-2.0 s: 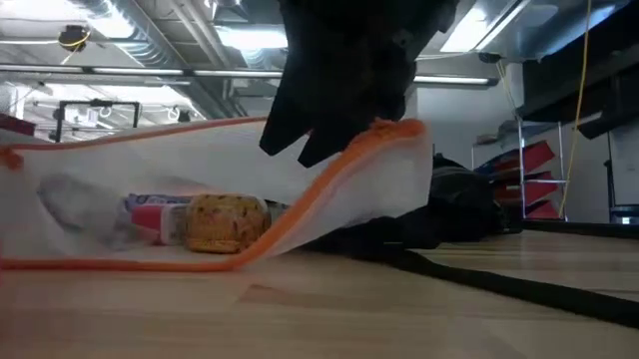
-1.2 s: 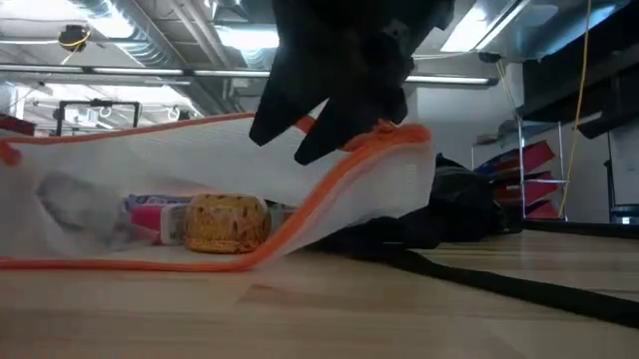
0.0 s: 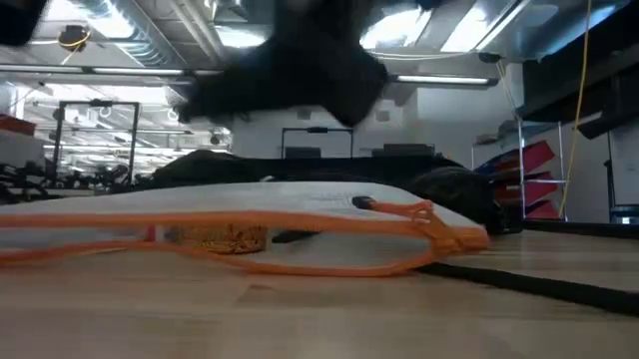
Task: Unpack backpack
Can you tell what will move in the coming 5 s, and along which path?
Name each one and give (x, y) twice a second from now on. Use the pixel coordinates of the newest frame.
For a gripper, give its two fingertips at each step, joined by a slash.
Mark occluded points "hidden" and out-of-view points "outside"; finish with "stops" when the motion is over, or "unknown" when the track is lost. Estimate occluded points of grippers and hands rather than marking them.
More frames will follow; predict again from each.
white mesh pouch with orange zipper: (232, 228) (223, 226) (199, 215) (185, 200) (185, 200) (184, 198) (183, 195) (182, 195) (181, 200) (180, 203) (181, 205)
orange patterned packet: (222, 228) hidden hidden (193, 220) (187, 219) (177, 219) (174, 219) (172, 219) (168, 219) (169, 219) (176, 218)
black pen: (305, 234) hidden hidden (279, 230) (274, 229) (268, 230) (265, 230) (261, 230) (258, 230) (256, 230) hidden
white and blue box: (286, 221) hidden hidden (273, 209) (267, 212) (259, 214) (253, 214) (252, 214) (252, 214) (251, 215) (245, 218)
pink-capped marker: (153, 229) hidden hidden (124, 217) hidden hidden (119, 217) (116, 216) stops
left gripper: outside outside (22, 185)/(70, 179) (117, 185)/(159, 183) (143, 230)/(168, 225) (156, 206)/(175, 198) (184, 190)/(194, 182) (199, 202)/(209, 196) (214, 185)/(222, 179) (219, 179)/(227, 172) (204, 176)/(217, 169)
right gripper: (183, 118)/(222, 120) (237, 242)/(282, 257) (219, 221)/(268, 217) (206, 183)/(255, 176) (200, 168)/(250, 166) (212, 158)/(260, 152) (218, 156)/(264, 148) (217, 148)/(257, 143) (222, 144)/(244, 140) (226, 176)/(250, 170) (230, 239)/(278, 224)

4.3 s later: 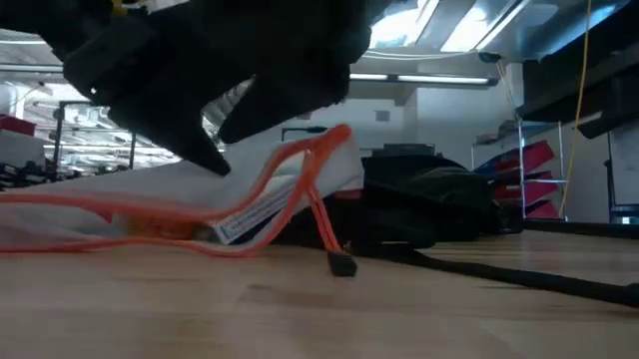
orange patterned packet: (166, 219) (173, 219) (179, 218) (185, 217) (186, 217) (187, 217) (186, 217) (184, 217) (180, 217) (172, 217) (163, 216)
black pen: (256, 230) hidden hidden (264, 205) (262, 201) (262, 200) (261, 200) (259, 200) (255, 198) (249, 201) (238, 208)
white and blue box: (253, 213) (248, 218) (241, 214) (236, 208) (230, 207) (230, 207) (228, 207) (226, 207) (224, 207) (220, 207) (215, 207)
pink-capped marker: (110, 215) (112, 215) (116, 212) (120, 210) (123, 210) (126, 210) (127, 210) (125, 211) (124, 211) hidden hidden
left gripper: (224, 176)/(230, 170) (212, 183)/(223, 176) (188, 149)/(202, 144) (147, 129)/(157, 123) (114, 177)/(173, 186) (166, 191)/(195, 186) (180, 199)/(201, 191) (178, 185)/(205, 187) (196, 215)/(215, 203) (185, 231)/(203, 212) (187, 218)/(198, 194)
right gripper: (225, 142)/(237, 139) (227, 228)/(270, 216) (236, 219)/(284, 203) (239, 190)/(287, 176) (224, 178)/(272, 166) (220, 177)/(268, 166) (218, 178)/(266, 167) (217, 177)/(265, 165) (216, 170)/(262, 157) (215, 169)/(262, 156) (211, 160)/(257, 148)

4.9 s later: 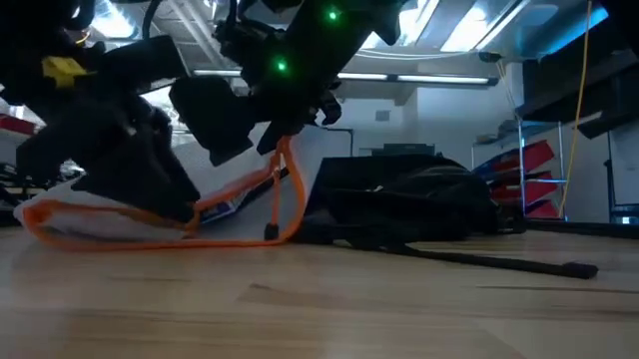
white mesh pouch with orange zipper: (177, 193) (180, 186) (183, 179) (181, 182) (177, 184) (177, 184) (177, 186) (177, 186) (177, 183) (173, 180) (169, 179)
orange patterned packet: (165, 216) (156, 216) (148, 215) (148, 216) (145, 216) (145, 216) (149, 218) (149, 218) (146, 198) (200, 147) (398, 116)
black pen: (241, 206) (226, 216) (211, 225) (195, 226) hidden hidden hidden (195, 228) (191, 227) (184, 230) (181, 231)
white and blue box: (216, 206) (214, 207) (212, 207) (198, 209) (193, 211) (193, 212) (192, 215) (192, 215) (187, 216) (180, 218) (178, 219)
left gripper: (187, 223)/(199, 200) (190, 199)/(196, 171) (193, 175)/(193, 141) (185, 160)/(185, 133) (182, 159)/(180, 132) stops
right gripper: (215, 166)/(262, 154) (195, 136)/(237, 128) (176, 107)/(212, 103) (135, 171)/(191, 167) (117, 186)/(175, 184) (108, 200)/(173, 195) (111, 222)/(171, 214) (114, 224)/(164, 215) (104, 203)/(151, 190) (160, 159)/(173, 140) (371, 135)/(378, 112)

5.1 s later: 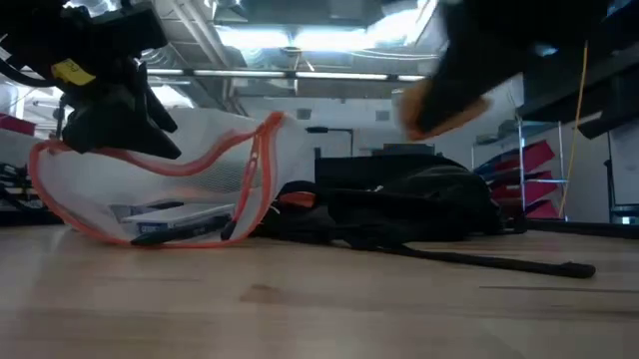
white mesh pouch with orange zipper: (169, 178) (169, 178) (169, 178) (169, 178) (169, 178) (168, 179) (168, 179) (167, 183) (165, 192) stops
orange patterned packet: (444, 111) (504, 155) (564, 200) (568, 219) (562, 226) stops
right gripper: (420, 132)/(427, 108) (475, 167)/(486, 148) (529, 203)/(544, 189) (532, 220)/(552, 207) (511, 189)/(541, 186) (487, 133)/(530, 145) outside (173, 160)/(171, 139) (178, 237)/(166, 207) (191, 249)/(175, 222) (188, 250)/(169, 239)

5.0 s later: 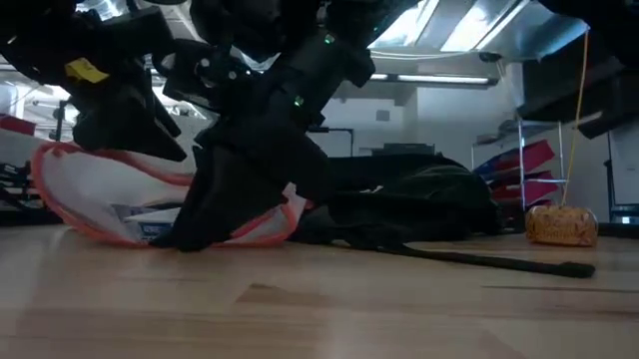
black pen: (193, 235) (174, 240) (134, 206) (155, 172) (144, 153) (320, 198) (472, 228) (528, 219) (583, 209) (611, 217) (624, 231)
white and blue box: (179, 222) (176, 223) (166, 227) (167, 222) (166, 227) stops
right gripper: (188, 250)/(169, 239) (180, 250)/(170, 239) (126, 218)/(120, 202) (142, 181)/(137, 163) (146, 171)/(133, 148) (338, 218)/(310, 199) (488, 244)/(458, 229) (528, 230)/(507, 216) (567, 215)/(555, 203) (597, 222)/(588, 210) (613, 238)/(604, 226)

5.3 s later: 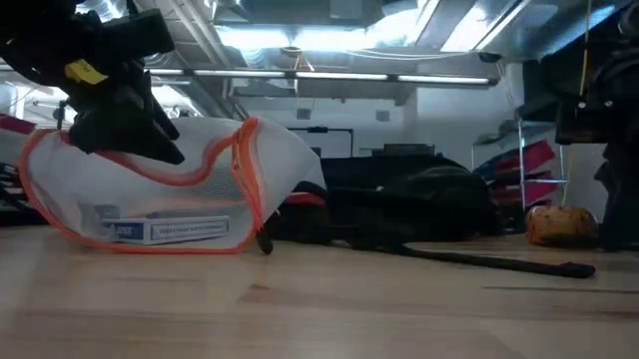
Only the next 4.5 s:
white mesh pouch with orange zipper: (166, 184) (166, 184) (166, 184) (166, 184) (167, 184) (169, 187) (171, 190) (174, 195) stops
white and blue box: (166, 228) (166, 228) (166, 228) (166, 228) (166, 228) (170, 228) (173, 227) (177, 229) (170, 232) (187, 230)
right gripper: (611, 251)/(602, 239) (612, 251)/(600, 239) (603, 235)/(586, 224) (539, 164)/(506, 145) (424, 84)/(357, 37) (295, 137)/(248, 97) (166, 190)/(140, 157) (176, 215)/(155, 166) (157, 221)/(136, 168) (177, 225)/(164, 197)

